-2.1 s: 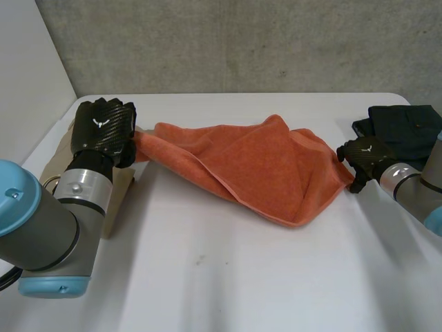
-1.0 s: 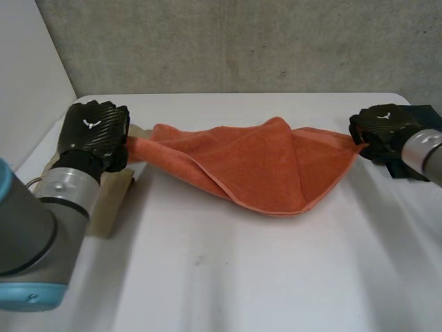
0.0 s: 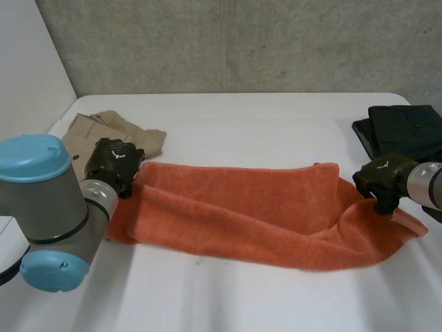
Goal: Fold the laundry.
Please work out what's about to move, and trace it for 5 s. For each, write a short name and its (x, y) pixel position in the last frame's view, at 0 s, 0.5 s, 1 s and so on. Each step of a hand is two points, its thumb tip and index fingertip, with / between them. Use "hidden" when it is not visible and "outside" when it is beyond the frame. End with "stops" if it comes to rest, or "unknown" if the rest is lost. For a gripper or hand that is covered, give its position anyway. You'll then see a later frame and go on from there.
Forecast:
orange towel: (259, 216) (261, 217) (255, 206) (250, 194) (249, 189) (256, 197) (257, 199) (257, 198) (255, 218) (256, 222) (258, 208)
left robot hand: (128, 190)/(139, 169) (123, 206)/(135, 181) (105, 226)/(124, 195) (87, 247)/(112, 209) (79, 247)/(106, 205) (107, 221)/(133, 175) (120, 219)/(143, 182) (124, 210)/(141, 183) (93, 254)/(116, 222) (83, 259)/(106, 219) (102, 217)/(119, 167)
right robot hand: (380, 209)/(362, 192) (394, 227)/(369, 202) (405, 231)/(382, 208) (417, 235)/(395, 214) (425, 234)/(402, 212) (410, 223)/(387, 199) (400, 228)/(378, 203) (399, 232)/(377, 207) (423, 235)/(402, 213) (431, 225)/(413, 198) (418, 207)/(405, 165)

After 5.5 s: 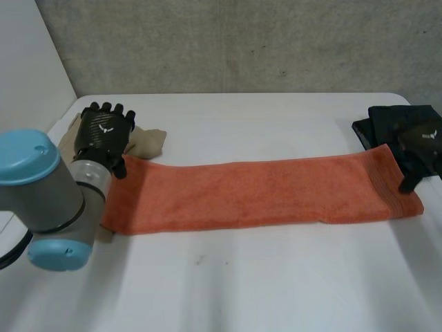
orange towel: (261, 193) (269, 194) (302, 199) (266, 196) (254, 203) (249, 201) (243, 199) (221, 205) (220, 210) (219, 209) (218, 205)
left robot hand: (121, 174)/(131, 114) (127, 188)/(135, 126) (122, 184)/(130, 121) (118, 177)/(125, 112) (136, 176)/(148, 111) (172, 189)/(187, 124) (160, 199)/(173, 130) (153, 174)/(162, 104) (191, 244)/(197, 187) (199, 170)/(230, 94) (202, 176)/(237, 96)
right robot hand: (405, 188)/(396, 131) (405, 216)/(390, 187) outside (275, 164)/(246, 130) (234, 202)/(201, 149) (291, 204)/(269, 156) (280, 194)/(256, 160) (239, 205)/(215, 146) (247, 236)/(233, 185) (251, 228)/(227, 166) (233, 246)/(207, 193)

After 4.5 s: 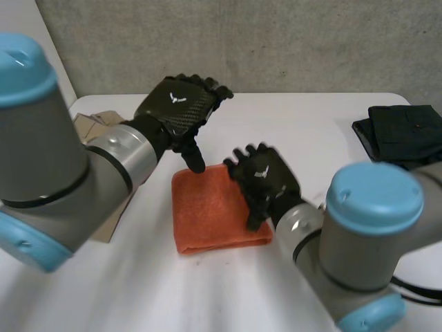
orange towel: (219, 209) (218, 206) (226, 192) (269, 164) (368, 119) (422, 99) (423, 124) stops
khaki shorts: (95, 173) (95, 173) (95, 173) (95, 173) (95, 173) (95, 173) (95, 173) (97, 173) (139, 185) (213, 206) (231, 212)
left robot hand: (199, 169)/(229, 94) (202, 176)/(237, 96) (201, 175)/(234, 95) (199, 170)/(229, 92) (199, 172)/(230, 94) (200, 175)/(230, 97) (189, 163)/(218, 85) (126, 166)/(142, 110) (132, 180)/(145, 132) (216, 178)/(237, 111) (156, 162)/(172, 108)
right robot hand: (252, 226)/(229, 164) (233, 246)/(208, 194) (238, 220)/(217, 178) (281, 181)/(264, 150) (382, 128)/(368, 100) (438, 98)/(428, 69) outside (370, 163)/(352, 101) (328, 198)/(305, 137) (353, 176)/(334, 112) (295, 181)/(272, 130)

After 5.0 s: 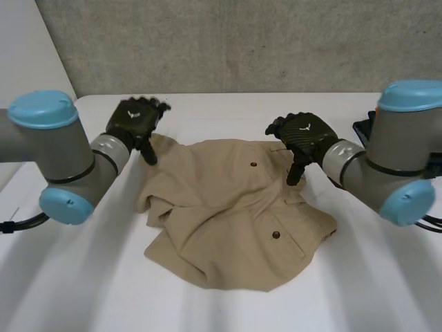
khaki shorts: (231, 212) (231, 213) (237, 238) (237, 238) (235, 237) (180, 172) (131, 118) (163, 164) (180, 167) (211, 118) (241, 70)
left robot hand: (152, 161)/(168, 108) (159, 186)/(171, 162) (157, 251)/(180, 204) (160, 209)/(177, 155) (151, 198)/(163, 172) (144, 111)/(152, 93) (150, 56)/(158, 35) (195, 187)/(215, 150) (188, 194)/(205, 163) outside outside
right robot hand: (292, 181)/(269, 131) (292, 190)/(276, 167) (332, 265)/(290, 225) (318, 218)/(286, 170) (305, 210)/(285, 174) (313, 146)/(300, 93) (317, 97)/(306, 28) (290, 174)/(264, 119) (257, 192)/(230, 143) (290, 127)/(269, 93) (323, 61)/(308, 42)

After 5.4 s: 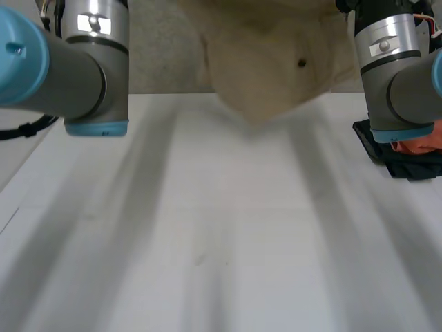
khaki shorts: (266, 31) (257, 82) (248, 133) (240, 174) (240, 173) (244, 181) (247, 189) (251, 197) (253, 204) (251, 199) (240, 166)
left robot hand: outside outside outside (178, 217)/(196, 181) (182, 207)/(195, 182) (167, 223)/(181, 197) (153, 239)/(166, 213) (146, 244)/(160, 217) (167, 219)/(179, 192) (161, 231)/(174, 200) (156, 198)/(165, 168)
right robot hand: (349, 8)/(339, 2) (337, 86)/(324, 72) (326, 163)/(308, 141) (316, 225)/(295, 196) (316, 225)/(294, 196) (334, 226)/(313, 198) (352, 226)/(331, 200) (361, 226)/(341, 200) (343, 224)/(322, 197) (343, 226)/(322, 198) (325, 187)/(306, 159)

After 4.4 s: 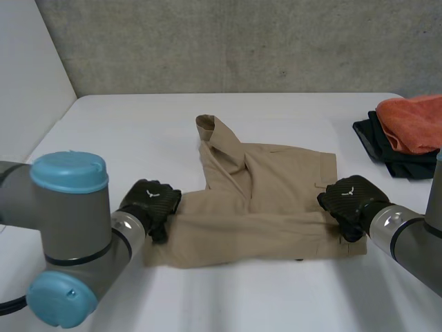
khaki shorts: (253, 206) (242, 173) (232, 139) (223, 201) (215, 231) (214, 234) (214, 234) (214, 234) (213, 232) (212, 231) (211, 228)
left robot hand: (162, 237)/(175, 206) (157, 204)/(167, 174) (151, 171)/(158, 142) (145, 279)/(160, 255) (159, 221)/(180, 181) (165, 192)/(184, 156) (168, 184)/(183, 157) (168, 181)/(181, 159) (156, 203)/(170, 168) (144, 225)/(159, 176) (137, 279)/(157, 215)
right robot hand: (347, 234)/(325, 205) (329, 194)/(309, 167) (311, 155)/(294, 128) (322, 238)/(298, 211) (329, 269)/(302, 241) (330, 272)/(303, 243) (330, 272)/(303, 244) (329, 271)/(302, 242) (324, 261)/(301, 234) (320, 252)/(300, 225) (316, 240)/(300, 214)

